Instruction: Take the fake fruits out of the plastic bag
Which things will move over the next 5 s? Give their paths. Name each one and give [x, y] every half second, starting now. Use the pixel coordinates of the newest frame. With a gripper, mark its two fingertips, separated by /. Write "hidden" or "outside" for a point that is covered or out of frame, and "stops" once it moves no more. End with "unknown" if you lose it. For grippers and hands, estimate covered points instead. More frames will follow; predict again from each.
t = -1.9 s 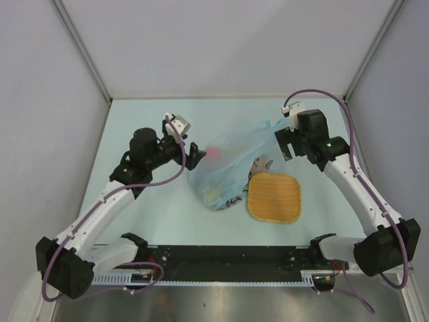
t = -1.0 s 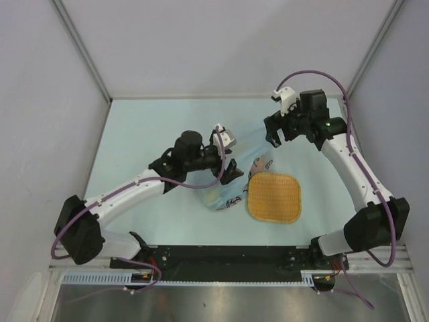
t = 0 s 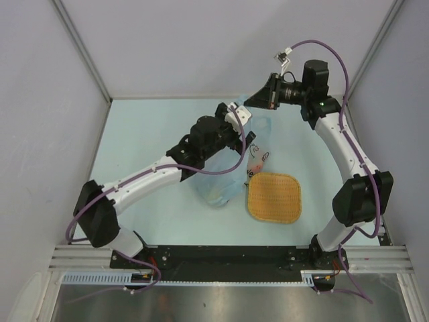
light blue plastic bag: [231, 159] [228, 161] [227, 163] [226, 163] [225, 151] [220, 90] [223, 116] [223, 120] [225, 122] [227, 127] [223, 129]
yellow banana bunch: hidden hidden hidden hidden hidden hidden [241, 128] [237, 133] [234, 135] [229, 141] [227, 144]
red-orange fruit: hidden hidden hidden hidden hidden hidden hidden [223, 131] [222, 132] [218, 135] [214, 139]
red apple: hidden hidden hidden hidden hidden hidden [233, 105] [233, 119] [232, 125] [231, 121] [228, 118]
robot's left gripper: [235, 116]/[254, 135] [233, 135]/[233, 135] [217, 144]/[217, 144] [213, 143]/[213, 143] [207, 137]/[207, 137] [197, 57]/[197, 57] [193, 142]/[203, 162] [176, 139]/[197, 142] [188, 138]/[196, 137] [199, 140]/[199, 140] [200, 139]/[201, 140]
robot's right gripper: [245, 103]/[245, 103] [272, 99]/[285, 98] [260, 126]/[273, 117] [258, 142]/[266, 125] [257, 123]/[257, 123] [259, 56]/[259, 56] [260, 141]/[260, 141] [253, 123]/[253, 123] [266, 117]/[266, 117] [245, 125]/[263, 109] [219, 146]/[220, 139]

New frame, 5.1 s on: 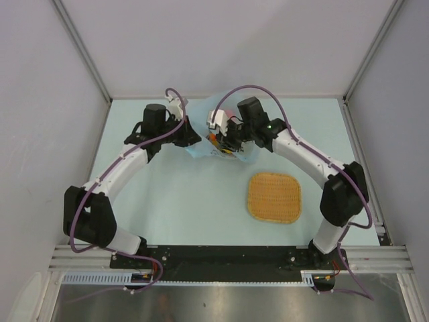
yellow banana bunch: [227, 144] [229, 144] [228, 143] [230, 143] [228, 136] [236, 107] [275, 139] [295, 180] [288, 189] [286, 194] [286, 194]
red-orange fruit: [214, 139] hidden hidden hidden [230, 146] stops
red apple: [227, 118] [225, 119] [224, 119] [223, 119] [221, 128] [218, 133] stops
robot's left gripper: [200, 139]/[201, 139] [199, 138]/[199, 138] [197, 137]/[197, 137] [198, 137]/[198, 137] [201, 126]/[201, 126] [203, 127]/[203, 127] [202, 130]/[202, 130] [200, 132]/[200, 132] [204, 135]/[204, 135] stops
robot's right gripper: [217, 147]/[218, 141] [216, 149]/[217, 145] [225, 150]/[226, 136] [228, 152]/[227, 148] [211, 127]/[213, 123] [225, 106]/[226, 105] [275, 89]/[278, 86] [280, 195]/[281, 190] [294, 216]/[288, 209] [290, 199]/[290, 174] [269, 184]/[282, 170]

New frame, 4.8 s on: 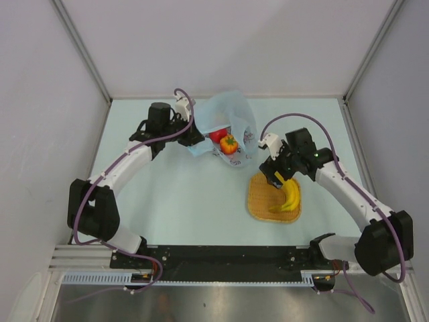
red-orange fruit: [229, 144] [229, 144] [229, 144] [229, 145] [229, 145] [230, 146] [233, 146] [233, 147] [233, 148] [241, 162] [260, 193]
robot's left gripper: [204, 138]/[204, 138] [205, 138]/[205, 138] [205, 138]/[205, 138] [206, 138]/[206, 138] [209, 141]/[209, 141] [205, 148]/[205, 148] [205, 156]/[205, 156] [205, 155]/[205, 155] [205, 154]/[205, 154] [206, 153]/[206, 153] [199, 162]/[199, 162]
robot's right gripper: [268, 182]/[280, 166] [277, 188]/[287, 178] [277, 182]/[279, 176] [281, 181]/[283, 174] [273, 181]/[279, 160] [236, 163]/[240, 156] [230, 144]/[247, 134] [222, 144]/[238, 137] [227, 148]/[239, 142] [233, 149]/[243, 136] [256, 205]/[261, 190]

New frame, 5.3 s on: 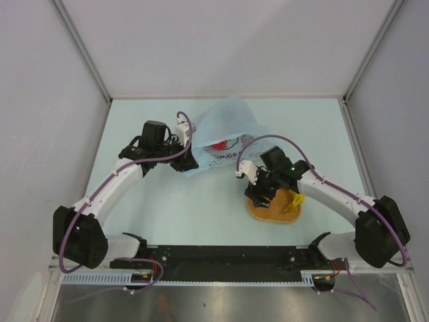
light blue plastic bag: [227, 136] [227, 137] [223, 138] [219, 141] [217, 141] [217, 142] [216, 140] [220, 140] [221, 140] [220, 140] [226, 141]
red-orange fruit: [262, 195] [266, 195] [273, 196] [274, 194] [274, 194] [274, 194] [274, 194] [276, 196] stops
red apple: [219, 140] [219, 141] [218, 142] [217, 144] [217, 146] [226, 152] [247, 177] [258, 195] [260, 198] [260, 191] [259, 189]
yellow apple: hidden hidden hidden hidden hidden hidden [215, 128] [215, 128] [215, 128] [215, 128] [213, 139]
robot's right gripper: [255, 204]/[258, 189] [254, 203]/[259, 182] [231, 178]/[238, 159] [215, 150]/[229, 141] [209, 151]/[224, 142] [216, 144]/[227, 131] [243, 189]/[245, 170] [258, 202]/[255, 183] [261, 203]/[256, 181] [251, 192]/[249, 167] [215, 157]/[220, 149]

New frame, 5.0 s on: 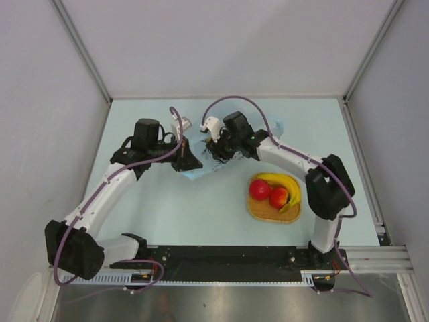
light blue plastic bag: [227, 141] [215, 146] [212, 147] [215, 142] [219, 142] [219, 142] [219, 142] [218, 143] [215, 149] [208, 161] [205, 160]
yellow apple: [212, 140] [211, 145] [214, 147] [230, 157] [264, 203] [268, 211] stops
dark mangosteen with green leaves: hidden hidden hidden [208, 127] [208, 126] [208, 126] [208, 126] [208, 127] hidden [198, 161] [196, 155]
robot's left gripper: [203, 165]/[203, 165] [198, 175]/[198, 175] [196, 173]/[196, 173] [199, 166]/[199, 166] [198, 161]/[198, 161] [197, 161]/[197, 161] [198, 161]/[198, 161] [198, 163]/[198, 163] [186, 178]/[186, 178] [187, 183]/[187, 183] [188, 182]/[188, 182]
robot's right gripper: [215, 157]/[219, 149] [205, 146]/[220, 133] [204, 149]/[214, 140] [221, 165]/[228, 150] [266, 214]/[264, 196] [275, 223]/[269, 205] [277, 220]/[270, 196] [251, 190]/[253, 168] [211, 168]/[218, 155] [193, 155]/[206, 140] [191, 158]/[202, 146]

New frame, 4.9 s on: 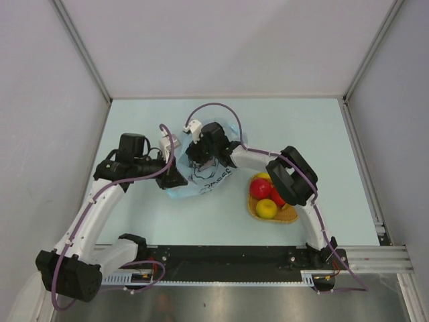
light blue plastic bag: [205, 160] [207, 159] [209, 154] [210, 153] [209, 152] [208, 152] [211, 153] [206, 162] [201, 158] [199, 158] [197, 157]
dark mangosteen with green leaves: [195, 156] [200, 155] [220, 158] [267, 182] [272, 181] stops
dark red passion fruit: hidden hidden hidden [219, 140] [217, 139] [217, 138] [216, 140] [208, 156] hidden hidden [192, 144]
robot's left gripper: [187, 182]/[187, 182] [188, 179]/[188, 179] [189, 173]/[189, 173] [189, 170]/[189, 170] [190, 168]/[190, 168] [191, 167]/[191, 167] [188, 174]/[188, 174] [185, 187]/[185, 187] [187, 186]/[187, 186] [187, 186]/[187, 186] [187, 182]/[187, 182]
robot's right gripper: [190, 158]/[202, 144] [195, 159]/[204, 148] [213, 161]/[218, 144] [261, 184]/[269, 172] [265, 183]/[277, 171] [246, 178]/[256, 161] [211, 163]/[219, 155] [199, 161]/[214, 147] [191, 152]/[206, 139] [193, 151]/[199, 143] [197, 154]/[201, 149]

